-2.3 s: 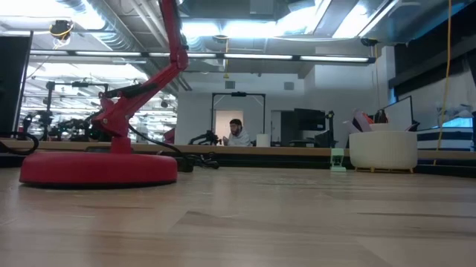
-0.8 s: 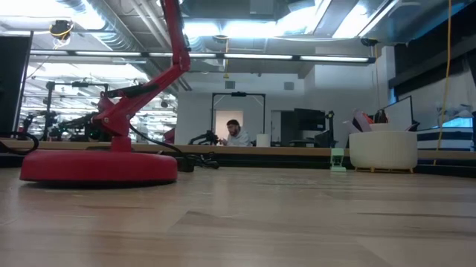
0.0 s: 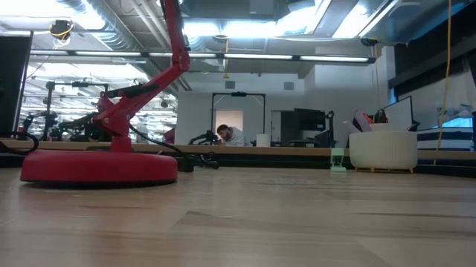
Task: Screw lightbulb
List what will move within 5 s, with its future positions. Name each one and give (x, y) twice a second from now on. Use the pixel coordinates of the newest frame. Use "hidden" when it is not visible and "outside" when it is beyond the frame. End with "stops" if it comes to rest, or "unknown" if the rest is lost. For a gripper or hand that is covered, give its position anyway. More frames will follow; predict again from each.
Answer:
red desk lamp: (118, 117) (118, 117) (118, 117) (118, 117) (118, 117) (115, 118) (94, 117) (75, 116) (69, 115) stops

